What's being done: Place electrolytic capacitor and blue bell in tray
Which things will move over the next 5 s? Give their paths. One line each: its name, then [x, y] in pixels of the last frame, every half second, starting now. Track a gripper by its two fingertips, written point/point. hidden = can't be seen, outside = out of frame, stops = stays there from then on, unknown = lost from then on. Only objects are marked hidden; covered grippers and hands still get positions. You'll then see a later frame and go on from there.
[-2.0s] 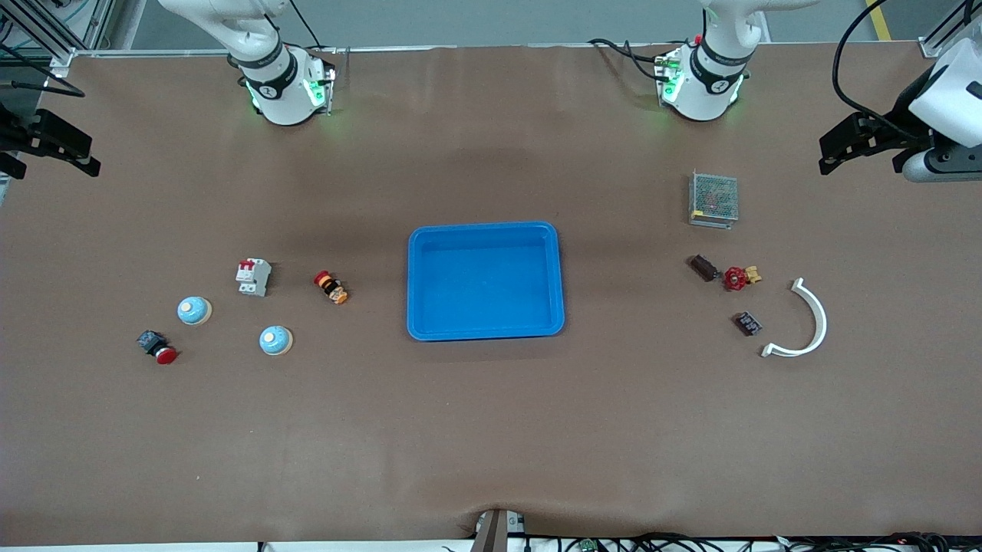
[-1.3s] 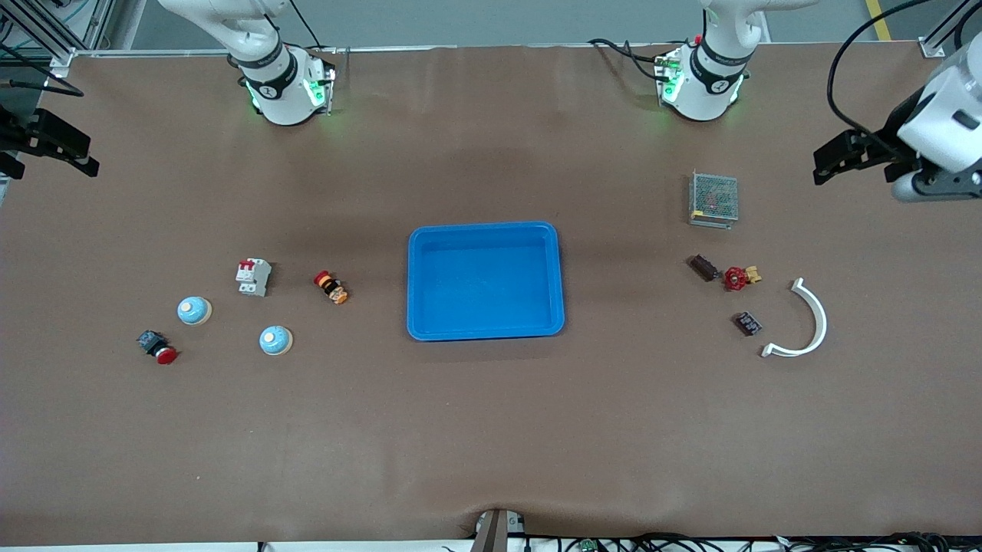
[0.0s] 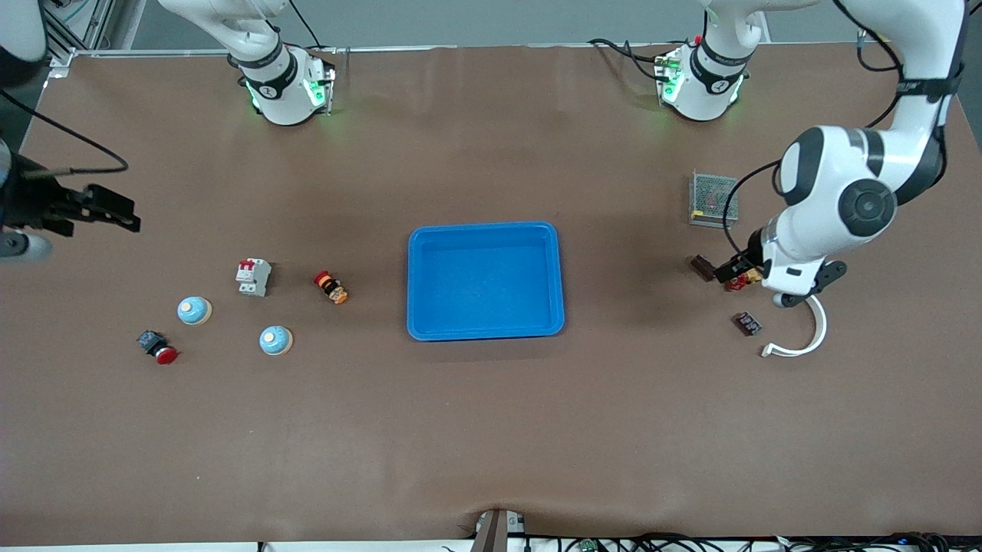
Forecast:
dark brown cylindrical capacitor: [704, 267] [704, 267] [704, 267] [704, 267] [704, 268] [704, 274] [676, 275] [628, 272] [577, 269] [546, 266] [529, 264]
robot's left gripper: [722, 272]/[758, 249] [701, 284]/[725, 263] [694, 283]/[716, 260] [693, 279]/[710, 259] [695, 276]/[705, 264] [698, 280]/[707, 271] [671, 281]/[680, 271] [626, 278]/[634, 267] [575, 274]/[581, 261] [536, 266]/[542, 254] [524, 263]/[528, 251]
robot's right gripper: [75, 230]/[136, 225] [134, 312]/[189, 301] [174, 349]/[224, 334] [201, 350]/[244, 331] [220, 338]/[259, 318] [236, 342]/[274, 323] [247, 348]/[283, 328] [252, 351]/[287, 331] stops

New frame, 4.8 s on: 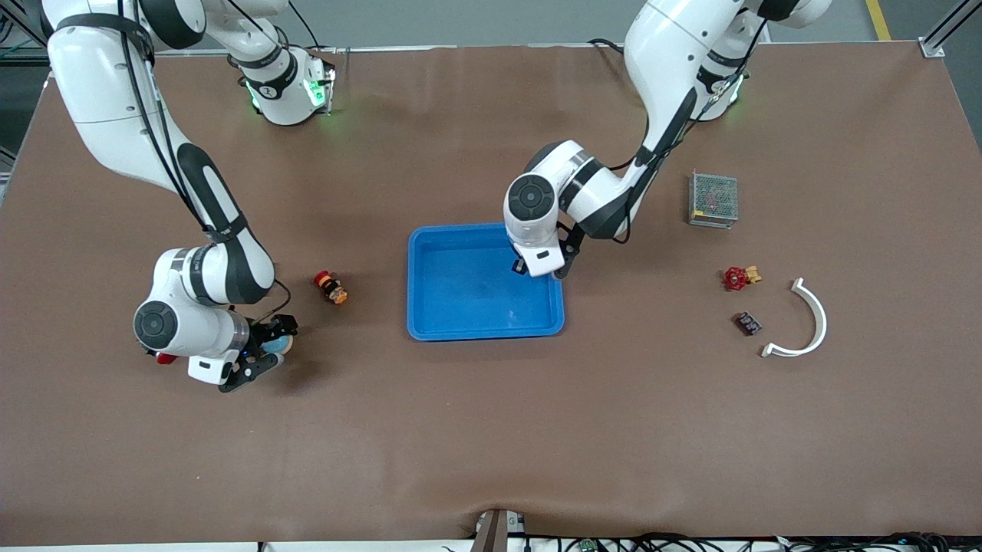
light blue bell: [275, 340] [275, 340] [274, 343] [272, 349] [293, 343] [356, 319] [423, 290] [449, 275] [451, 268] stops
robot's left gripper: [527, 259]/[532, 248] [523, 268]/[527, 255] [520, 284]/[532, 251] [562, 306]/[581, 268] [649, 323]/[679, 289] [723, 336]/[758, 308] [744, 337]/[774, 313] [739, 331]/[762, 308] [739, 325]/[750, 314] [736, 327]/[746, 318] [711, 332]/[723, 322]
robot's right gripper: [258, 351]/[292, 332] [263, 351]/[287, 337] [263, 351]/[287, 337] [259, 358]/[285, 343] [276, 353]/[305, 340] [339, 323]/[371, 318] [410, 286]/[442, 288] [435, 275]/[464, 277] [433, 268]/[461, 270] stops

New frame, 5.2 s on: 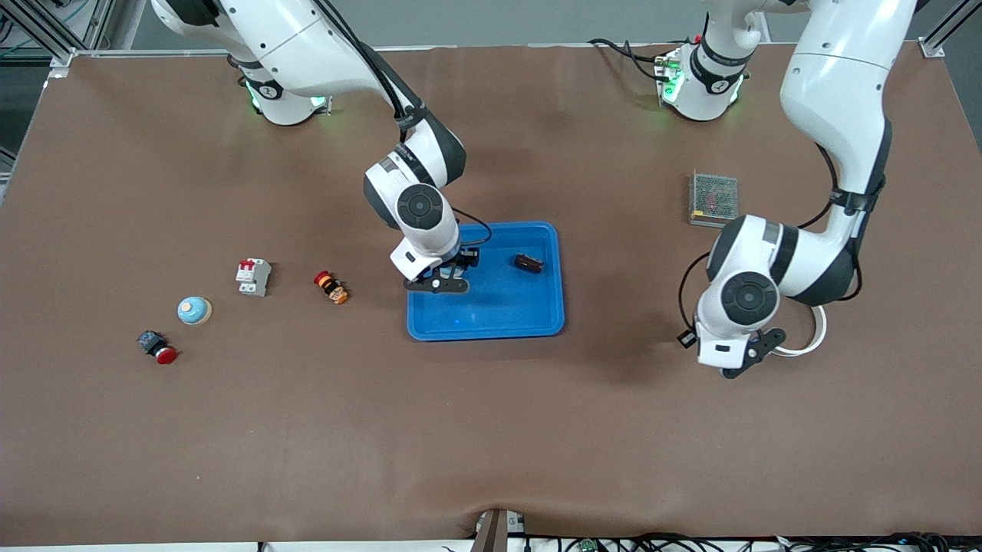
robot's left gripper: [696, 331]/[708, 322] [665, 331]/[675, 320] [621, 323]/[631, 310] [565, 309]/[573, 296] [527, 309]/[532, 295] [520, 304]/[524, 291] [520, 303]/[524, 289] [517, 321]/[529, 284] [529, 334]/[547, 297] [601, 340]/[632, 304] [685, 322]/[723, 289]
robot's right gripper: [436, 265]/[464, 266] [437, 267]/[464, 268] [437, 266]/[467, 267] [430, 268]/[469, 267] [388, 275]/[431, 270] [297, 313]/[343, 300] [208, 340]/[255, 319] [145, 343]/[190, 319] [111, 333]/[155, 309] [117, 330]/[159, 307] [126, 325]/[165, 303]

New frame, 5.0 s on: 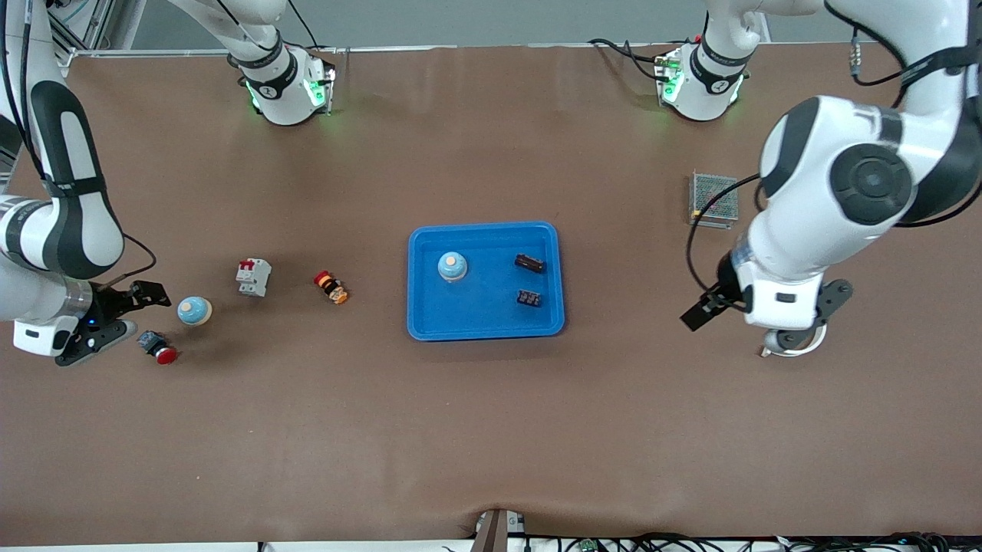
light blue bell: [193, 310] [193, 310] [193, 310] [193, 310] [193, 310] [193, 310] [193, 310] [193, 310] [185, 314] [171, 321] [168, 327]
robot's left gripper: [689, 321]/[728, 287] [745, 300]/[792, 273] [770, 273]/[824, 254] [801, 223]/[861, 212] [811, 210]/[874, 201] [815, 193]/[879, 188] [815, 190]/[881, 187] [825, 190]/[890, 186] stops
robot's right gripper: [127, 325]/[166, 303] [142, 325]/[181, 304] [154, 325]/[191, 304] [165, 325]/[200, 304] [172, 326]/[205, 303] [170, 325]/[204, 303] [174, 323]/[206, 300] [177, 322]/[206, 301] [182, 322]/[204, 305] [162, 330]/[186, 313] [148, 334]/[174, 315]

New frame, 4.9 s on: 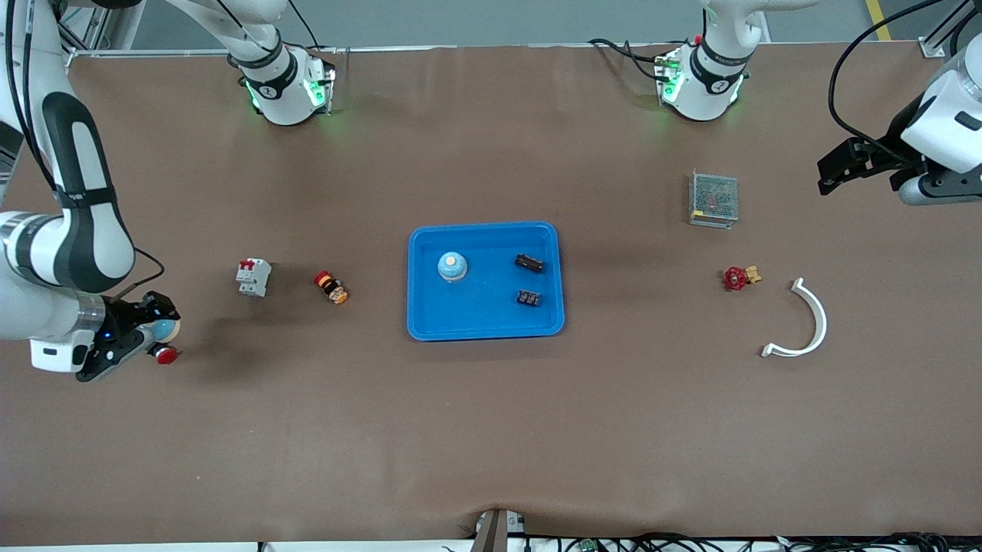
light blue bell: [161, 327] [193, 326] [284, 314] [367, 298] [432, 289] [459, 288] [459, 292] stops
robot's right gripper: [150, 335]/[175, 316] [177, 333]/[208, 317] [268, 318]/[300, 308] [351, 298]/[384, 295] [420, 284]/[451, 286] [446, 285]/[476, 288] [443, 296]/[471, 298] [441, 298]/[469, 300] [444, 298]/[471, 299] stops

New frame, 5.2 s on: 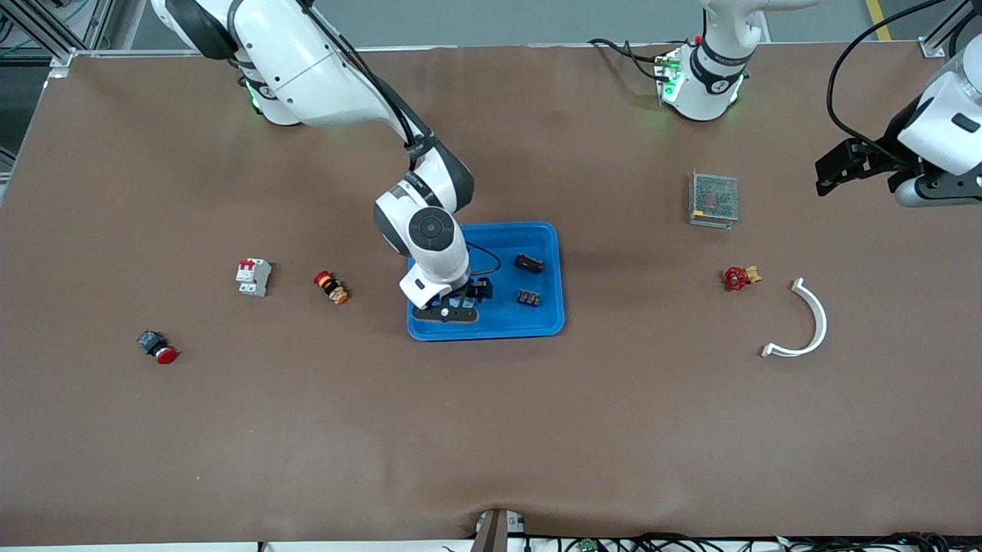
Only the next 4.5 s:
robot's right gripper: [439, 298]/[478, 299] [423, 278]/[466, 278] [372, 225]/[424, 223] [270, 182]/[330, 174] [164, 187]/[228, 179] [99, 199]/[163, 193] [72, 197]/[136, 193] [62, 197]/[126, 195] [58, 197]/[123, 195] [53, 196]/[118, 194]

